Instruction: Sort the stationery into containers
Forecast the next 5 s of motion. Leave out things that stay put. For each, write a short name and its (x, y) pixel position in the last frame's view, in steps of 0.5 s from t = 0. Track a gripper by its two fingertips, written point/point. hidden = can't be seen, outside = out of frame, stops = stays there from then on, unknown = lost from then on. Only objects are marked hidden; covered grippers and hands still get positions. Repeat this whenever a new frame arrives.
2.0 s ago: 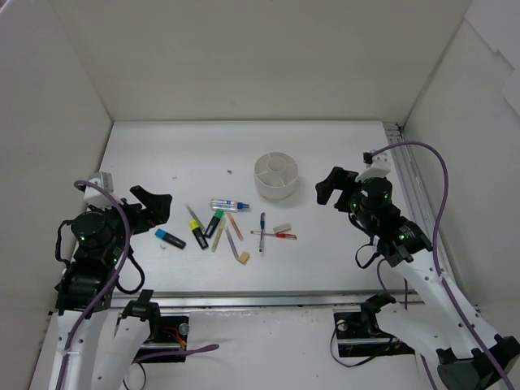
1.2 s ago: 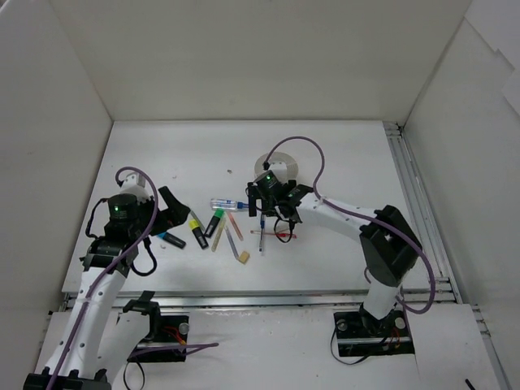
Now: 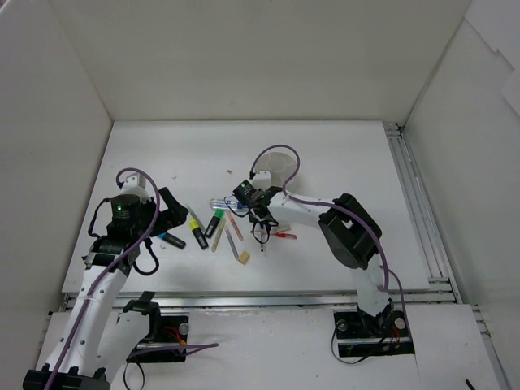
blue ballpoint pen: (262, 233) (262, 227) (266, 185) (276, 149) (278, 153) (279, 156) hidden (282, 160) stops
robot's left gripper: (161, 220)/(186, 210) (162, 220)/(187, 210) (164, 222)/(189, 212) (163, 214)/(189, 205) (165, 213)/(190, 204) (165, 212)/(191, 203) (167, 210)/(193, 202) (200, 205)/(226, 210) (257, 224)/(273, 245) (281, 228)/(291, 251) (293, 236)/(300, 258)
robot's right gripper: (259, 218)/(262, 218) (259, 215)/(260, 215) (261, 157)/(263, 157) (270, 125)/(272, 125) (273, 129)/(275, 128) (270, 147)/(274, 146) (261, 154)/(280, 149) (285, 134)/(314, 135) (334, 185)/(363, 194) (341, 198)/(370, 207) (351, 202)/(380, 213)

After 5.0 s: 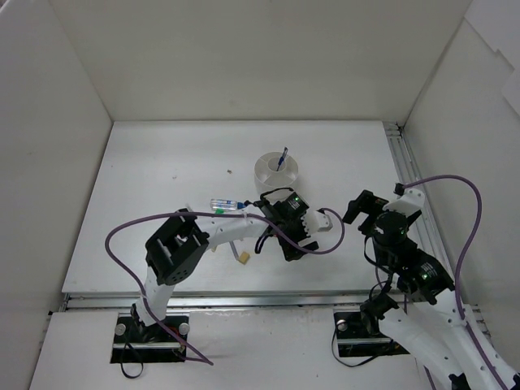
red ballpoint pen: hidden hidden hidden (273, 250) (273, 251) (279, 238) hidden (262, 128) (274, 133) (283, 137) (282, 146)
robot's left gripper: (293, 236)/(300, 258) (288, 234)/(296, 254) (285, 238)/(290, 248) (289, 245)/(290, 247) (289, 246)/(290, 247) (293, 223)/(294, 224) (267, 153)/(268, 154) (270, 114)/(272, 115) (286, 118)/(287, 119) (288, 122)/(289, 122) (285, 134)/(286, 134)
robot's right gripper: (350, 202)/(379, 213) (354, 204)/(384, 215) (356, 205)/(385, 217) (358, 205)/(388, 217) (361, 206)/(391, 219) (363, 206)/(392, 219) (365, 205)/(395, 218) (366, 199)/(397, 213) stops

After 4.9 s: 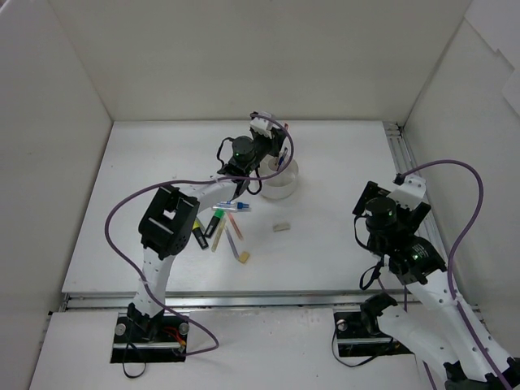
red ballpoint pen: (282, 144) (280, 153) (279, 159) (279, 159) (279, 159) (279, 159) (279, 159) (279, 159) hidden hidden hidden
robot's left gripper: (286, 130)/(287, 131) (281, 144)/(289, 147) (263, 137)/(286, 149) (217, 163)/(245, 170) (193, 201)/(221, 206) (188, 206)/(217, 210) (184, 203)/(214, 207) (182, 202)/(213, 207) (171, 206)/(202, 206) stops
robot's right gripper: (368, 199)/(399, 212) (367, 199)/(399, 212) (343, 202)/(375, 206) (284, 225)/(310, 214) (276, 237)/(296, 220) (276, 235)/(294, 218) (276, 231)/(286, 220) (278, 229)/(280, 226) (268, 173)/(271, 170) (261, 171)/(264, 169) (251, 165)/(253, 163)

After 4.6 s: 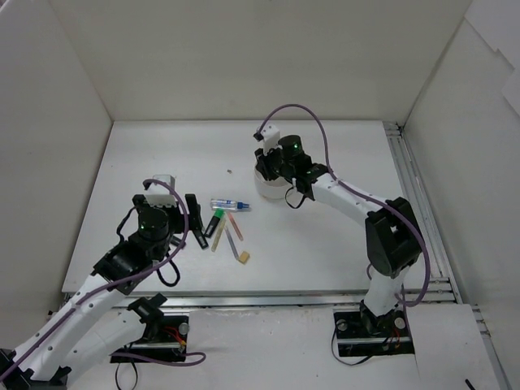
robot's left gripper: (167, 205)/(198, 205) (168, 206)/(199, 205) (169, 206)/(201, 206) (174, 206)/(205, 207) (202, 216)/(230, 224) (240, 245)/(263, 260) (245, 253)/(267, 267) (246, 256)/(258, 263) (251, 248)/(254, 250) (240, 153)/(243, 154) (258, 157)/(260, 158)
robot's right gripper: (256, 168)/(259, 166) (251, 166)/(254, 164) (253, 164)/(256, 161) (250, 169)/(261, 161) (250, 171)/(275, 159) (320, 189)/(349, 196) (332, 196)/(361, 205) (331, 197)/(360, 206) (332, 197)/(361, 206) (343, 199)/(373, 208) (352, 201)/(383, 211)

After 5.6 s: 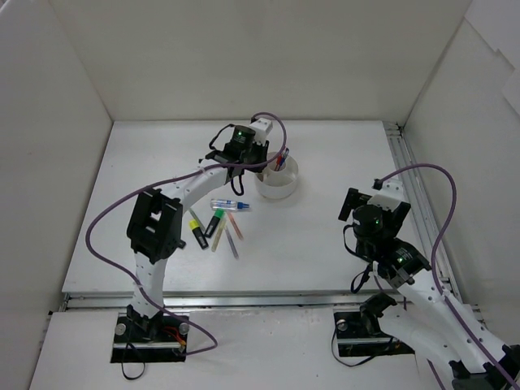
clear glue bottle with blue cap: (229, 205) (229, 205) (229, 205) (229, 205) (229, 205) (229, 205) (230, 205) (235, 207) (252, 214) hidden hidden
robot's left gripper: (265, 163)/(267, 164) (261, 163)/(270, 166) (242, 160)/(267, 168) (179, 204)/(208, 201) (166, 224)/(196, 217) (165, 223)/(195, 218) (167, 223)/(197, 219) (171, 220)/(201, 217) (191, 215)/(219, 217) stops
robot's right gripper: (352, 202)/(383, 211) (352, 202)/(383, 211) (339, 206)/(370, 210) (278, 213)/(304, 201) (239, 221)/(255, 200) (241, 217)/(250, 198) (240, 212)/(243, 206) (245, 214)/(246, 210) (261, 220)/(263, 217) (295, 186)/(298, 184) (291, 187)/(294, 184)

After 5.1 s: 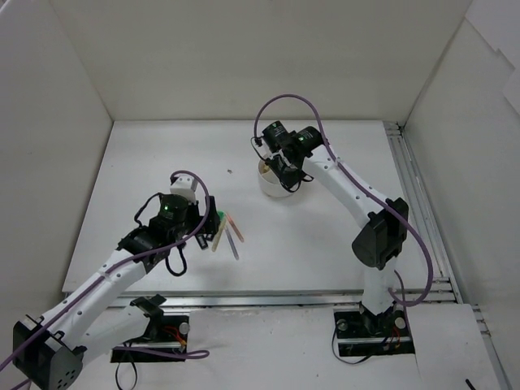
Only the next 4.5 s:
slim orange highlighter: (235, 228) (235, 228) (235, 228) (235, 228) (235, 228) (235, 228) (235, 228) (235, 228) (241, 223) (249, 219)
robot's left gripper: (190, 216)/(218, 217) (189, 216)/(218, 217) (188, 216)/(217, 217) (188, 216)/(216, 217) (183, 219)/(211, 218) (162, 233)/(191, 225) (152, 240)/(180, 227) (154, 238)/(181, 225) (155, 237)/(183, 224) (162, 234)/(189, 223)
robot's right gripper: (291, 186)/(294, 184) (288, 184)/(292, 181) (284, 182)/(287, 179) (277, 179)/(289, 169) (270, 187)/(292, 168) (241, 212)/(265, 197) (229, 221)/(252, 207) (230, 226)/(245, 216) (233, 221)/(237, 219) (242, 214)/(243, 214)

